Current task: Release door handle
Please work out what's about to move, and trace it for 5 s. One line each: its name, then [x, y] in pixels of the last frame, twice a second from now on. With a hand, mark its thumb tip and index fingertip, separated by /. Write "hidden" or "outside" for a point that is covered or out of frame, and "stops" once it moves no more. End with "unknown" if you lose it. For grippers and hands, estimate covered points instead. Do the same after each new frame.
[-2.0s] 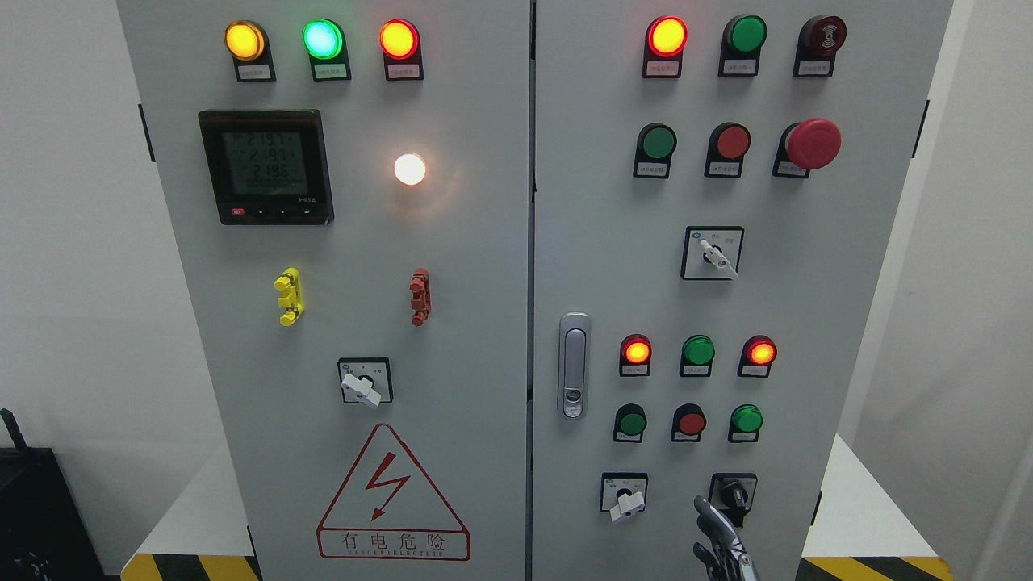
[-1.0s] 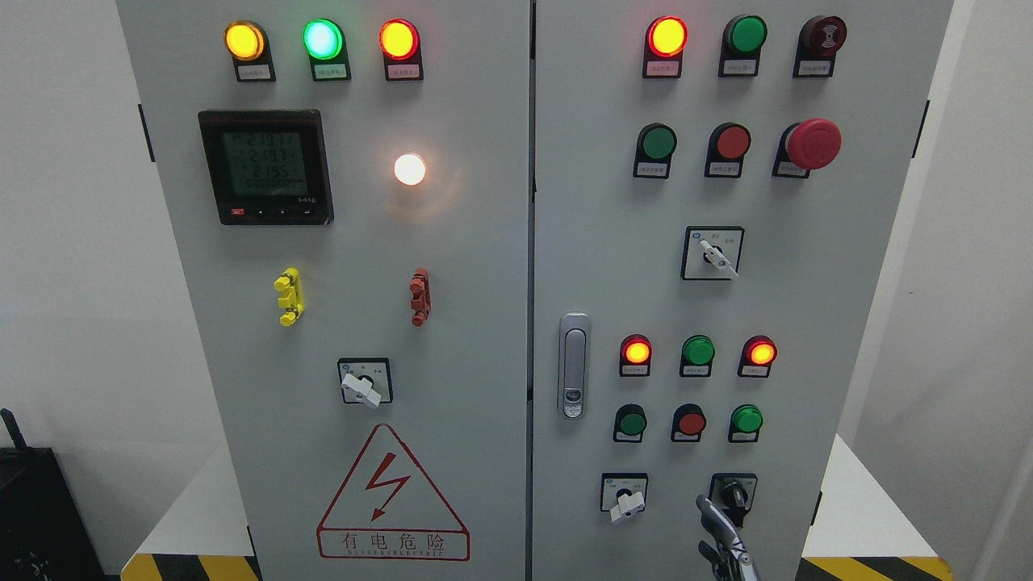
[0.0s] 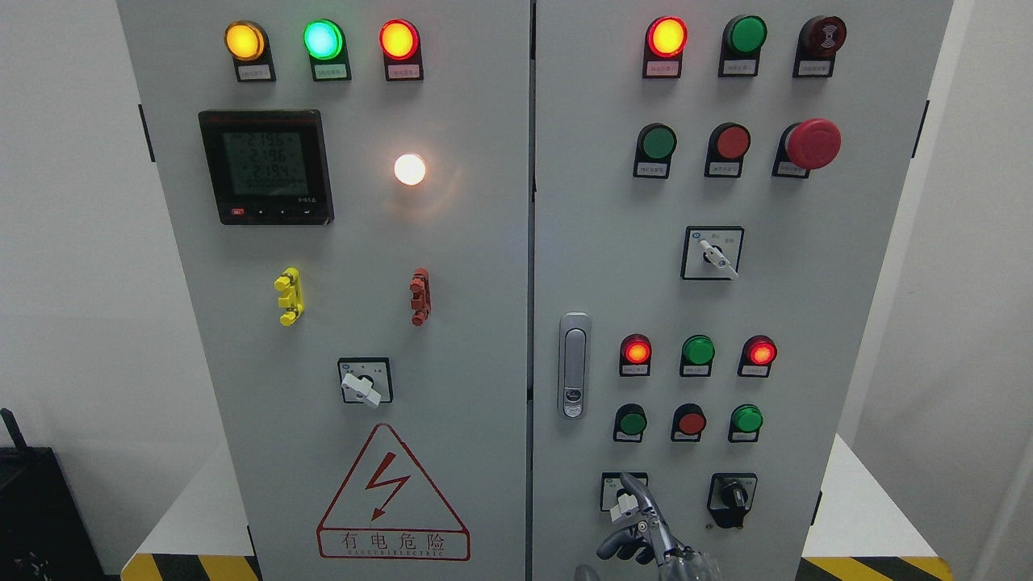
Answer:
grey robot hand: [583, 570]/[625, 476] [547, 534]/[589, 446] [529, 512]/[570, 423] [527, 499]/[566, 415] [529, 491]/[567, 410] [533, 486]/[570, 405] [536, 478]/[573, 398] stops

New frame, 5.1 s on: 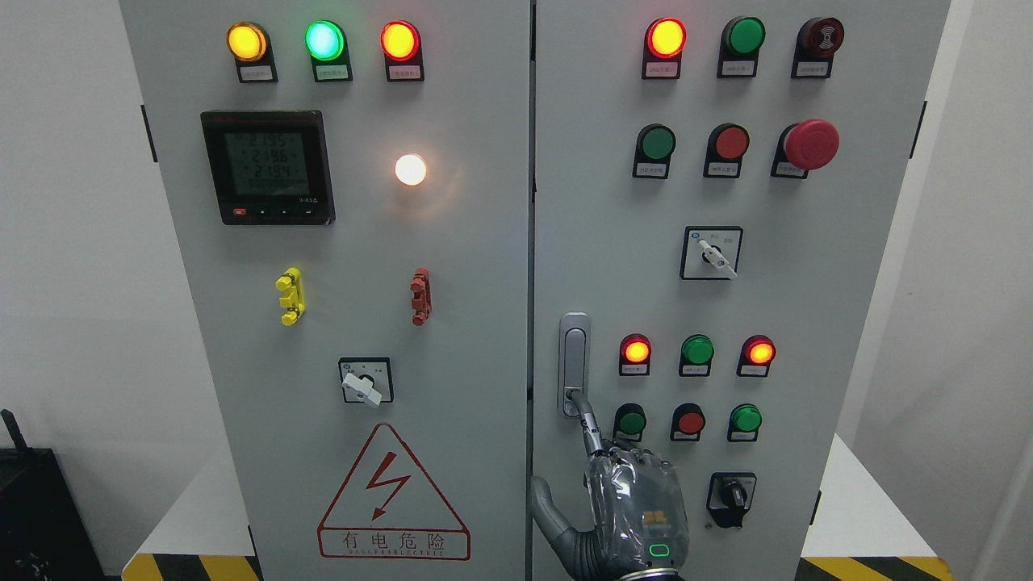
grey robot hand: [536, 478]/[571, 395] [534, 483]/[573, 397] [534, 489]/[573, 402] [533, 495]/[573, 407] [534, 498]/[572, 408] [534, 495]/[573, 407] [534, 494]/[574, 406] [534, 493]/[574, 405] [535, 491]/[575, 404] [538, 487]/[577, 401] [540, 496]/[574, 423]

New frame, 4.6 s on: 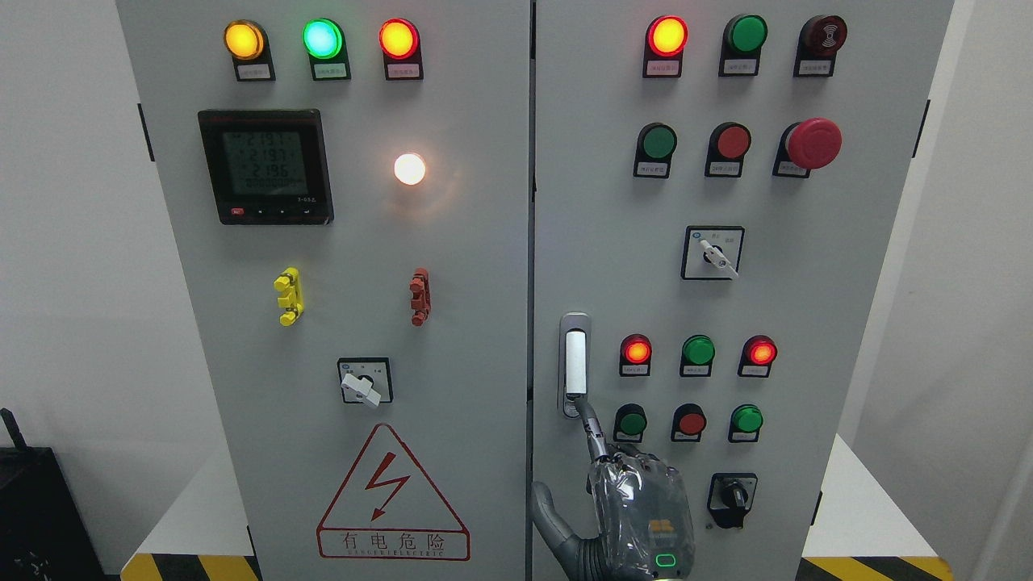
grey robot hand: [539, 486]/[578, 400] [540, 498]/[573, 430] [541, 510]/[572, 459] [545, 502]/[584, 473] [552, 469]/[602, 461] [558, 443]/[613, 446] [553, 427]/[607, 429] [548, 412]/[601, 413] [549, 401]/[601, 404] [554, 395]/[605, 401] [558, 392]/[608, 399]

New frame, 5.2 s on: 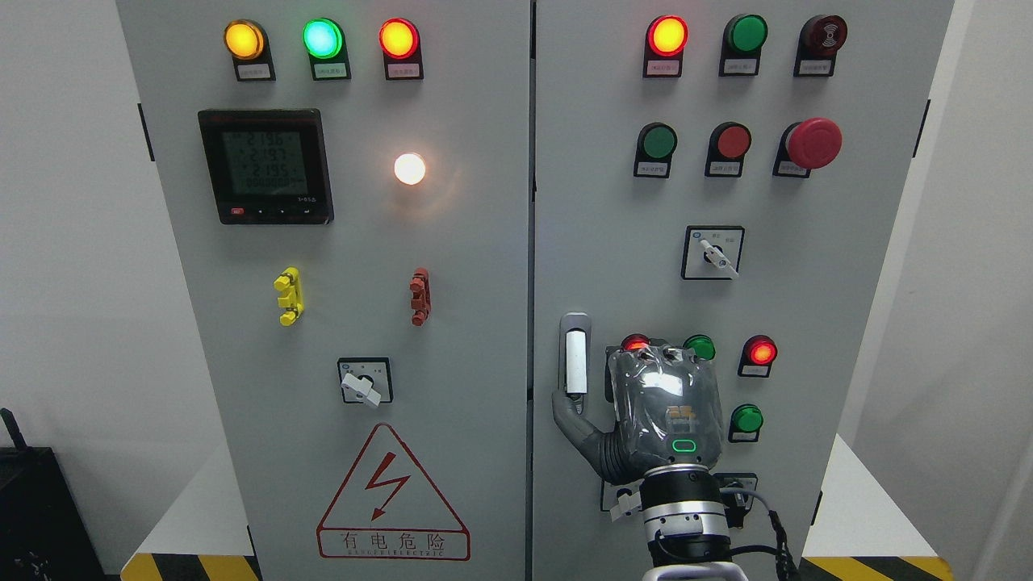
silver door handle lever: [576, 363] [579, 362] [581, 361] [584, 361] [587, 360] [589, 359] [590, 358] [592, 357] stops
grey robot hand: [558, 392]/[610, 399] [563, 391]/[612, 399] [568, 387]/[618, 399] [573, 386]/[623, 397] [581, 382]/[629, 395] [585, 382]/[632, 395] [588, 382]/[634, 395] [595, 380]/[639, 394] [602, 377]/[645, 391] [607, 374]/[648, 387] [611, 371]/[652, 382]

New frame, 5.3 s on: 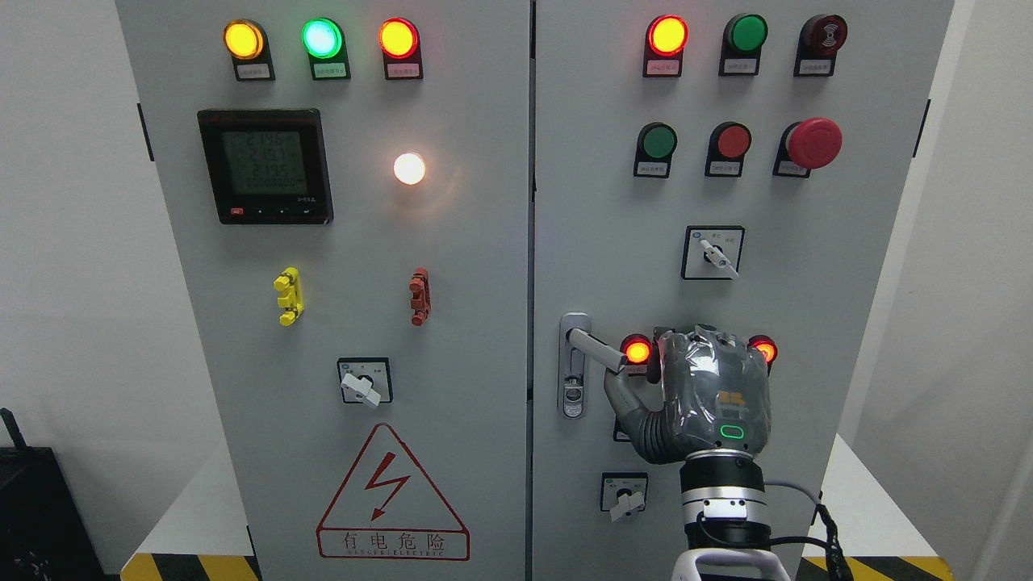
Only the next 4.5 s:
grey robot hand: [613, 370]/[654, 379] [615, 367]/[655, 375] [617, 363]/[657, 370] [617, 364]/[656, 371] [617, 367]/[655, 378] [615, 382]/[652, 398] [619, 400]/[653, 404] [638, 418]/[666, 385] [665, 428]/[695, 354] [695, 437]/[735, 340]

